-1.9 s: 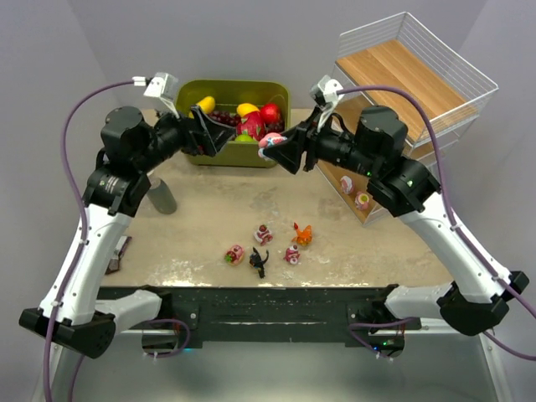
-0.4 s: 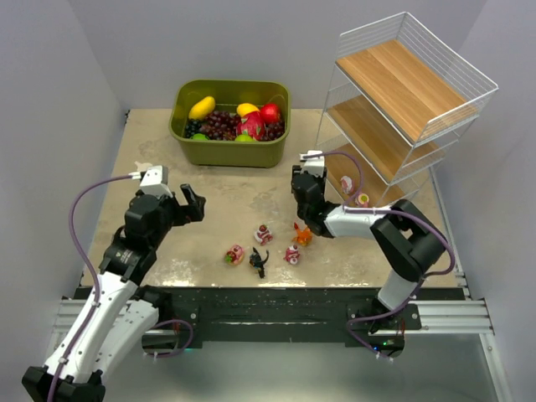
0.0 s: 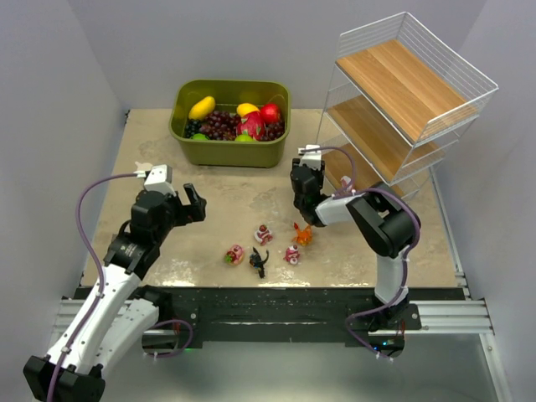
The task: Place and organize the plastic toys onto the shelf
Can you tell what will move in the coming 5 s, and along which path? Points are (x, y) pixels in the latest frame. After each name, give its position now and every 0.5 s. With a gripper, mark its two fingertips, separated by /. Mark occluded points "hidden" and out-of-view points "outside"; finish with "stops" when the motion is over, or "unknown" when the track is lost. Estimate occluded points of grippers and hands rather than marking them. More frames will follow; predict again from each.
right gripper: (296, 160)/(319, 162) (303, 149)/(326, 153) (315, 147)/(337, 154) (318, 145)/(339, 153) (322, 144)/(341, 152) (322, 144)/(341, 151) stops

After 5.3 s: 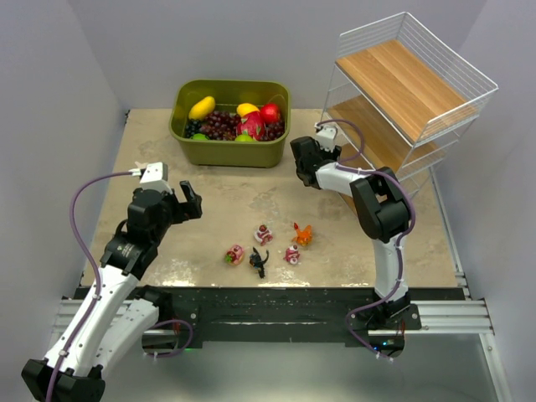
left gripper: (202, 198)/(184, 182) (201, 198)/(184, 181) (200, 198)/(184, 181) (197, 201)/(180, 185) (200, 205)/(181, 189) (208, 209)/(184, 194) (216, 214)/(188, 199) stops
right gripper: (318, 141)/(340, 148) (314, 142)/(343, 152) (307, 144)/(342, 153) (293, 149)/(336, 153) (286, 171)/(325, 175) (283, 204)/(309, 214) (280, 238)/(294, 252) (287, 246)/(296, 260) (288, 247)/(297, 262) (285, 249)/(295, 264) (280, 248)/(293, 264)

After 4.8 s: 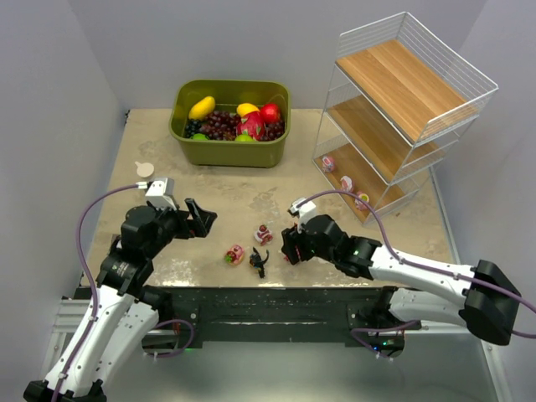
black and yellow winged figurine: (259, 261) (259, 261) (259, 261) hidden hidden hidden (258, 259) (258, 249) (269, 189) (289, 96) (336, 45)
right gripper: (283, 250)/(294, 265) (273, 254)/(288, 270) (260, 263)/(277, 280) (243, 267)/(261, 288) (243, 266)/(265, 275) (245, 265)/(267, 264) (249, 261)/(265, 259) (252, 250)/(266, 247) (264, 197)/(278, 192) (290, 98)/(303, 91) (318, 61)/(332, 53)

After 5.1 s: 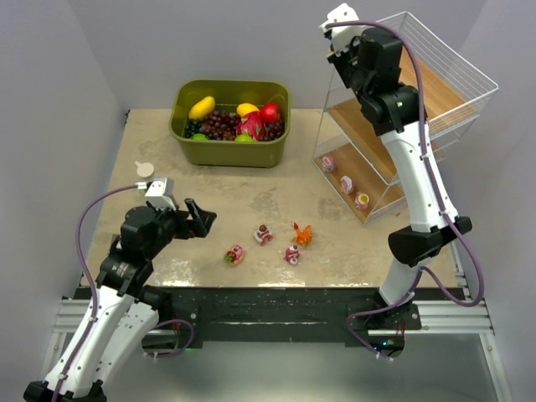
black and yellow winged figurine: (336, 45) (350, 48) hidden hidden hidden hidden hidden (369, 64) stops
right gripper: (330, 57)/(344, 49) (345, 61)/(360, 53) (353, 65)/(369, 57) (355, 67)/(371, 60) (354, 68)/(372, 61) (352, 69)/(373, 61) (351, 69)/(375, 61) (354, 77)/(383, 67) (337, 116)/(360, 101) (308, 179)/(322, 178) (291, 210)/(304, 230)

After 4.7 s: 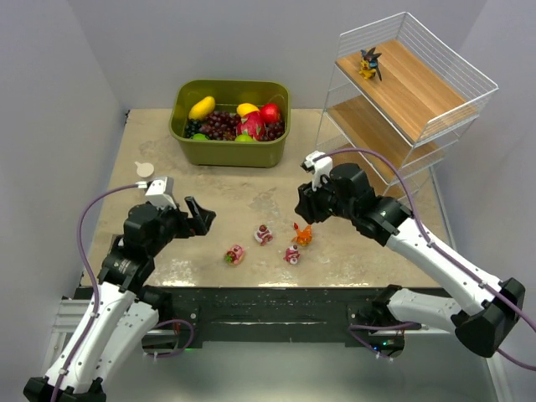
orange dragon figurine: (302, 235) (302, 235) (302, 235) (302, 235) (295, 231) (290, 221) (286, 219) (287, 226) (290, 231) stops
left gripper: (216, 214)/(190, 197) (217, 215)/(191, 198) (217, 215)/(191, 198) (217, 215)/(189, 198) (218, 215)/(191, 198) (230, 215)/(201, 196) (244, 214)/(214, 194) (248, 216)/(221, 195) (259, 222)/(235, 198) (280, 229)/(261, 204) (290, 226)/(274, 203)
right gripper: (296, 209)/(310, 223) (287, 211)/(299, 237) (287, 214)/(300, 241) (295, 218)/(301, 245) (293, 219)/(296, 238) (289, 212)/(292, 228) (284, 207)/(287, 223) (278, 198)/(280, 219) (279, 187)/(281, 211) (292, 188)/(295, 215) (314, 184)/(312, 211)

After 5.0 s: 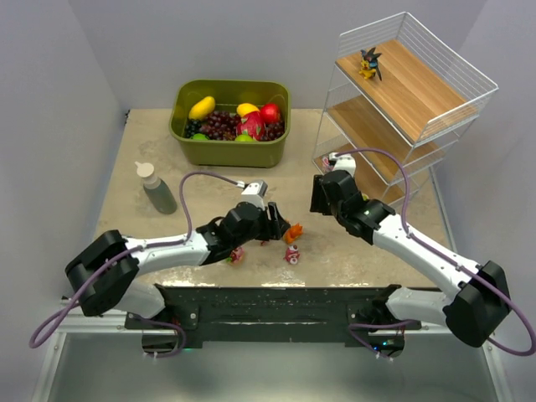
orange dragon figurine: (291, 232) (292, 232) (293, 231) (296, 225) (295, 212) (287, 237) (280, 245) (278, 247) (276, 247) (275, 244) (276, 241)
left gripper: (290, 226)/(274, 203) (289, 226)/(275, 206) (286, 225)/(277, 210) (288, 220)/(282, 210) (289, 205)/(285, 202) (284, 225)/(283, 222) (281, 232)/(280, 228) (279, 232)/(278, 228) (278, 230)/(278, 226) stops
right gripper: (314, 184)/(312, 211) (319, 184)/(316, 210) (323, 183)/(319, 210) (324, 185)/(322, 212) (312, 190)/(319, 209) (303, 187)/(292, 211) (285, 214)/(285, 249) (276, 228)/(281, 266) (274, 235)/(279, 265) (275, 237)/(278, 258) (276, 234)/(277, 255)

